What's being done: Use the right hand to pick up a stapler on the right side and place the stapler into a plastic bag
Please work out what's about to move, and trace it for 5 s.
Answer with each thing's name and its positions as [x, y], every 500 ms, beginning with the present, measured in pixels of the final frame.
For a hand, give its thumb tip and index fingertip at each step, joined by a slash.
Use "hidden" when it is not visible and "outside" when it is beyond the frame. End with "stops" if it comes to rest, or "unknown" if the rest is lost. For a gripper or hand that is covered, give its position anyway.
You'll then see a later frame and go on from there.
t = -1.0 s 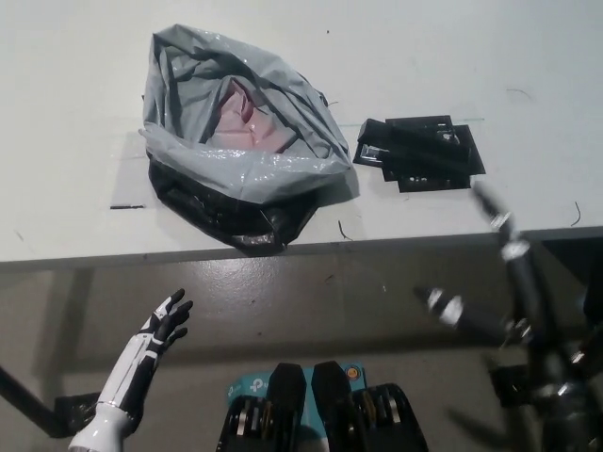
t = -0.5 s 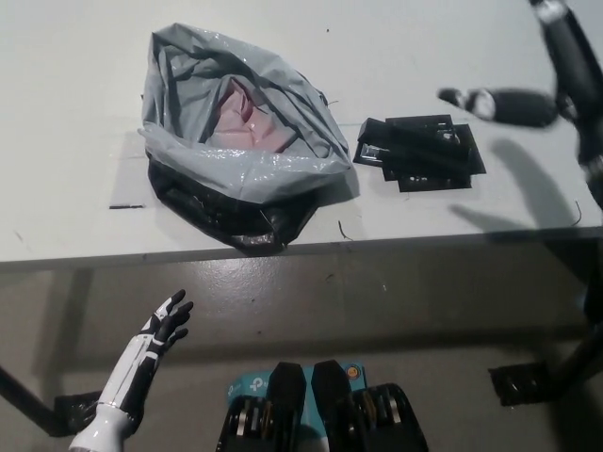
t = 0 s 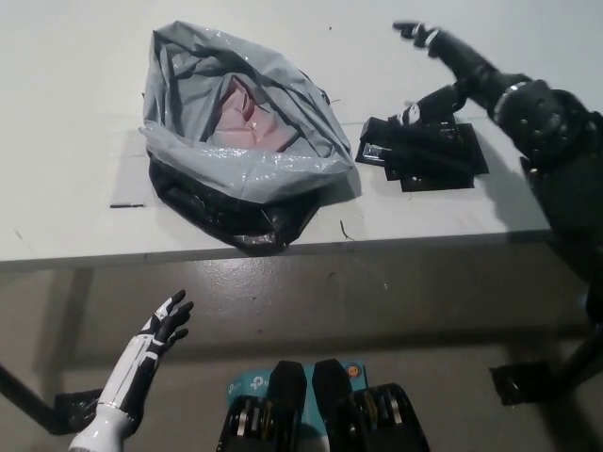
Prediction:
black stapler: [415, 150] [415, 150] [417, 149] [429, 140] [430, 91] [360, 9] [249, 54] [251, 118] [265, 151] stops
left hand: [184, 291]/[192, 304] [184, 290]/[193, 303] [184, 291]/[192, 304] [184, 291]/[193, 303] [185, 290]/[194, 302] [186, 291]/[195, 303] [186, 295]/[195, 307] [187, 292]/[196, 304] [189, 292]/[198, 304] [192, 284]/[200, 296] [194, 271]/[202, 283]
right hand: [390, 121]/[394, 25] [390, 183]/[390, 106] [409, 179]/[414, 114] [420, 142]/[439, 117] [429, 112]/[449, 99] outside [233, 44]/[256, 28] [238, 121]/[253, 81] [242, 113]/[244, 40] [243, 36]/[277, 0] [326, 110]/[365, 0]

